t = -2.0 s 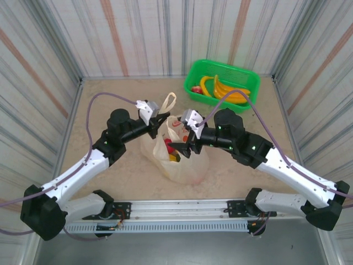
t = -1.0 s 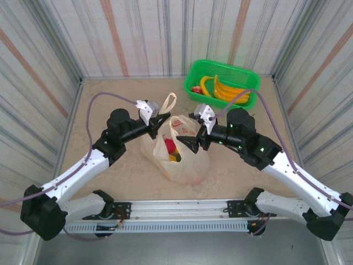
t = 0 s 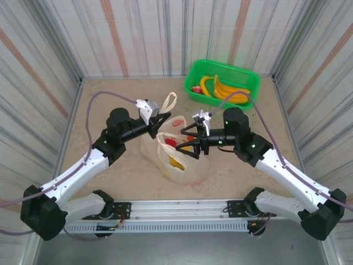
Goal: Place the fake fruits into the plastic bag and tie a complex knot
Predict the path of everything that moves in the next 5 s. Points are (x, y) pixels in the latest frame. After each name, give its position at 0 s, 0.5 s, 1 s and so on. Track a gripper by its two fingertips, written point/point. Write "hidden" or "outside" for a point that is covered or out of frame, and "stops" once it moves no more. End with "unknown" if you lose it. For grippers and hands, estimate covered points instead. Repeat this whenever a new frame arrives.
robot's left gripper: (170, 114)/(170, 114) (170, 112)/(170, 112) (174, 114)/(174, 114) (184, 116)/(184, 116) (186, 118)/(186, 118) (177, 116)/(177, 116) (184, 126)/(184, 126) (183, 127)/(183, 128) (185, 128)/(186, 131) stops
robot's right gripper: (177, 148)/(181, 133) (173, 158)/(182, 135) (184, 137)/(200, 117) (190, 138)/(205, 122) (176, 144)/(185, 132) (186, 131)/(186, 131) (186, 129)/(186, 128) (189, 126)/(189, 126) (188, 122)/(188, 122) (185, 122)/(185, 122) (184, 123)/(184, 123)

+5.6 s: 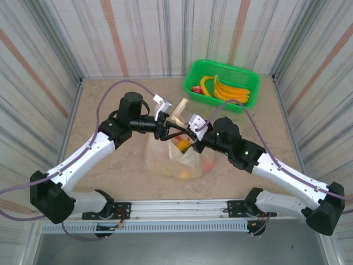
robot's left gripper: (181, 124)/(184, 132) (184, 126)/(187, 131) (185, 129)/(185, 129) (184, 133)/(184, 133) (184, 135)/(184, 135) (184, 132)/(184, 132) (183, 130)/(183, 130) (180, 129)/(180, 129) (179, 130)/(179, 130) (179, 128)/(179, 129) (177, 124)/(180, 129)
robot's right gripper: (182, 130)/(182, 130) (180, 130)/(180, 130) (181, 134)/(189, 122) (189, 114)/(197, 105) (183, 113)/(186, 114) (190, 119)/(190, 119) (197, 119)/(197, 119) (198, 119)/(198, 119) (192, 135)/(192, 135) (193, 131)/(193, 131) (188, 139)/(188, 139)

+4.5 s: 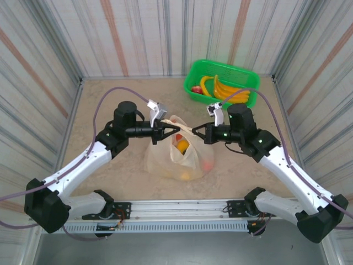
robot's left gripper: (179, 128)/(179, 129) (177, 124)/(180, 129) (178, 124)/(181, 130) (178, 125)/(181, 130) (179, 128)/(179, 128) (179, 132)/(179, 132) (179, 133)/(179, 133) (179, 133)/(179, 133) (179, 136)/(179, 136) stops
robot's right gripper: (193, 131)/(193, 131) (188, 139)/(188, 139) (182, 141)/(182, 141) (172, 145)/(172, 145) (170, 146)/(178, 140) (191, 140)/(196, 130) (174, 144)/(176, 134) (170, 143)/(170, 138) (178, 143)/(176, 135) (173, 149)/(171, 143) (172, 147)/(172, 147)

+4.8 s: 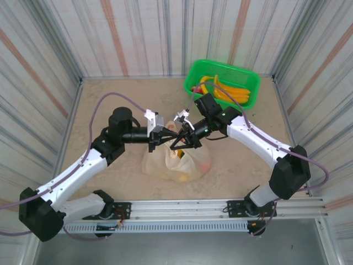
translucent plastic bag: (176, 155) (176, 155) (172, 152) (168, 149) stops
robot's left gripper: (178, 136)/(178, 136) (179, 135)/(179, 135) (175, 126)/(175, 126) (176, 120)/(176, 120) (169, 119)/(177, 126) (155, 119)/(165, 129) (169, 122)/(173, 119) (172, 123)/(175, 118) (172, 127)/(175, 117) (175, 121)/(176, 113) (172, 119)/(173, 116)
robot's right gripper: (171, 149)/(171, 147) (174, 143)/(174, 143) (173, 125)/(173, 125) (172, 117)/(172, 117) (170, 119)/(170, 119) (173, 119)/(173, 119) (173, 120)/(173, 120) (172, 120)/(172, 120) (172, 119)/(172, 119) stops

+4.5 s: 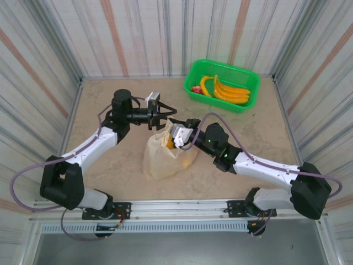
robot's left gripper: (175, 121)/(176, 113) (173, 119)/(173, 116) (169, 120)/(169, 120) (167, 117)/(167, 117) (166, 116)/(166, 116) (166, 116)/(166, 116) (165, 116)/(165, 116) (164, 117)/(164, 117) (153, 118)/(153, 118) (154, 121)/(154, 121) (149, 132)/(149, 132)
robot's right gripper: (169, 120)/(169, 120) (169, 120)/(170, 120) (169, 122)/(169, 122) (171, 131)/(174, 122) (183, 136)/(189, 125) (171, 145)/(176, 142) (162, 143)/(166, 142) (163, 139)/(163, 139) (182, 143)/(182, 143) (184, 142)/(184, 142) (183, 136)/(183, 136)

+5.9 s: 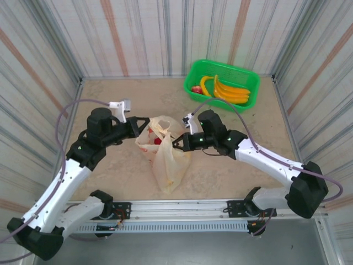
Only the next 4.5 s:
robot's left gripper: (149, 120)/(149, 120) (164, 133)/(164, 133) (153, 133)/(155, 133) (143, 129)/(143, 129) (156, 135)/(159, 134) (169, 135)/(173, 133) (171, 133)/(171, 133) (164, 129)/(164, 129) (175, 132)/(179, 131) (181, 130)/(181, 130)
robot's right gripper: (172, 145)/(172, 145) (173, 140)/(173, 140) (175, 141)/(175, 141) (175, 141)/(175, 141) (174, 142)/(174, 142) (173, 140)/(173, 140) (174, 140)/(174, 140) (180, 141)/(180, 141) stops

